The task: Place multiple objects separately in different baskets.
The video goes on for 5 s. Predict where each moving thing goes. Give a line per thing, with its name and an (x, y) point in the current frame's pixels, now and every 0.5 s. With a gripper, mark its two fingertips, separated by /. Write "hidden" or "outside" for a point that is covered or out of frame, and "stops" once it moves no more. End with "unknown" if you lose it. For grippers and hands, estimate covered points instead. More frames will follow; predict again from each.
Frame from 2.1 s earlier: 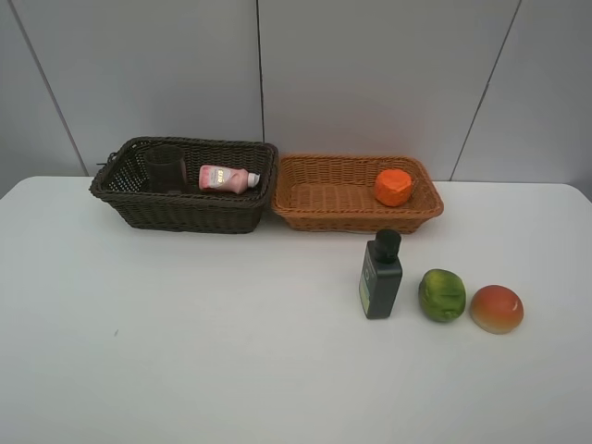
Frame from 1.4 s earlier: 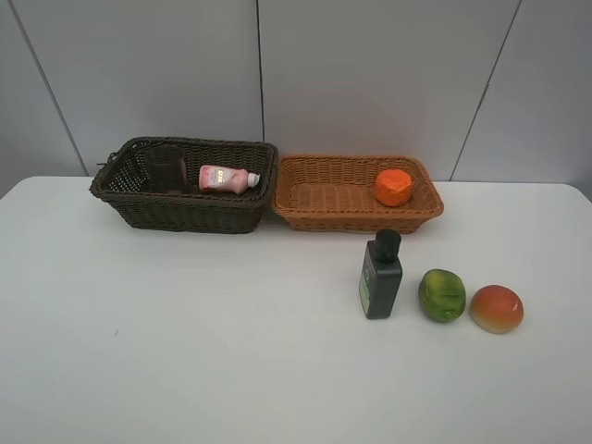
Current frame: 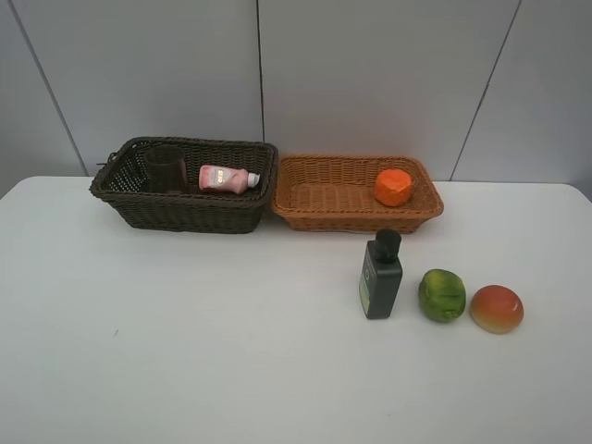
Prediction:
red-orange peach: (497, 309) (497, 309) (497, 309) (497, 309) (497, 309) (498, 309) (505, 311) (507, 312) (508, 313) (513, 289) (471, 230)
black robot gripper: outside (564, 231)/(590, 252) (527, 255)/(590, 277) (494, 277)/(572, 299) (480, 291)/(555, 313) (473, 303)/(542, 324) (477, 310)/(535, 328) (480, 312)/(532, 327) (481, 312)/(532, 327) (485, 290)/(538, 303) (446, 233)/(493, 239)

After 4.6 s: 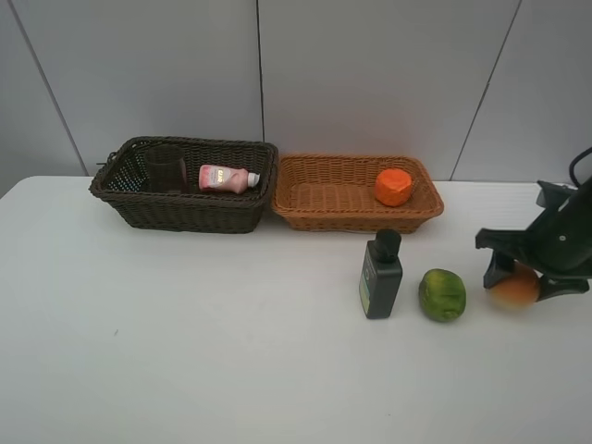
red-orange peach: (513, 286) (466, 222) (418, 159) (364, 164) (350, 176) (349, 185) (349, 191) stops
black robot gripper: (486, 287)/(538, 300) (441, 225)/(487, 231) (396, 164)/(436, 162) (346, 168)/(383, 166) (333, 182)/(369, 180) (329, 184)/(374, 181) (325, 175)/(380, 171) (336, 147)/(394, 144) (376, 152)/(442, 147) (413, 221)/(481, 217) (415, 262)/(482, 263)

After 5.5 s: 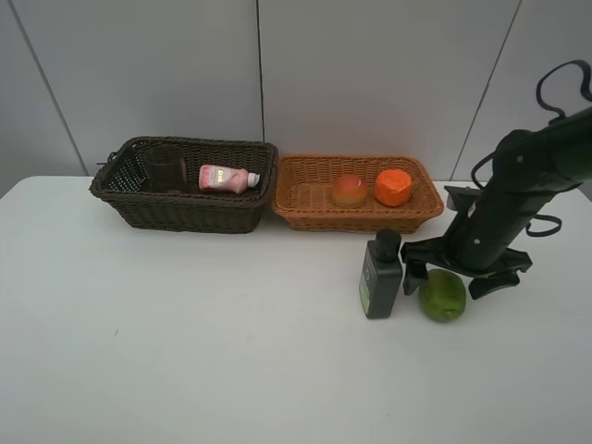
green fruit: (442, 295) (442, 295) (439, 296) (435, 248) (431, 200) (423, 150) (398, 146) (382, 170) (380, 167) (378, 185) (373, 192)
black robot gripper: (406, 294)/(473, 298) (409, 300)/(466, 305) (415, 302)/(461, 304) (411, 253)/(456, 255) (407, 205)/(452, 205) (401, 155)/(445, 154) (379, 158)/(416, 154) (364, 181)/(400, 179) (362, 181)/(399, 178) (359, 180)/(408, 176) (355, 176)/(410, 172)

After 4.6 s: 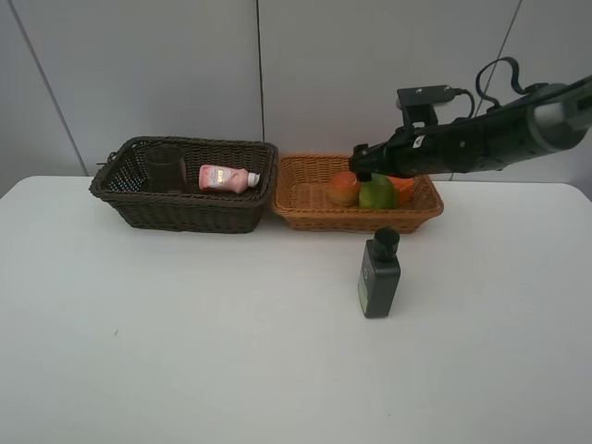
black bottle with green label: (379, 275) (379, 275) (379, 275) (379, 275) (379, 275) (379, 275) (372, 279) (371, 280) (374, 264) (353, 180) (301, 123)
black robot gripper: (358, 180)/(412, 176) (354, 172)/(410, 168) (356, 136)/(425, 138) (345, 179)/(416, 177) (334, 248)/(404, 239) (332, 277)/(399, 267) (347, 280)/(383, 274) (351, 280)/(381, 276) (355, 263)/(386, 258) (333, 177)/(366, 175) (282, 122)/(313, 122)

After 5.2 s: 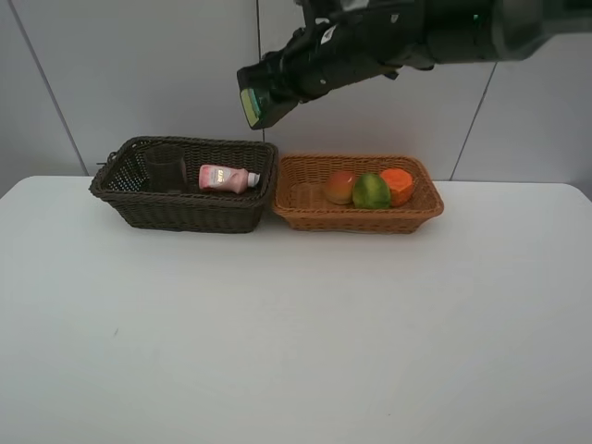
black bottle with green label: (274, 99) (248, 127) (232, 156) (227, 175) (229, 183) (237, 185) (243, 186) (243, 186) stops
black robot gripper: (256, 99)/(286, 100) (229, 125)/(257, 129) (213, 154)/(241, 158) (207, 173)/(235, 176) (198, 175)/(242, 178) (195, 171)/(249, 171) (196, 153)/(250, 147) (217, 108)/(275, 96) (331, 145)/(380, 142) (499, 258)/(527, 271) outside

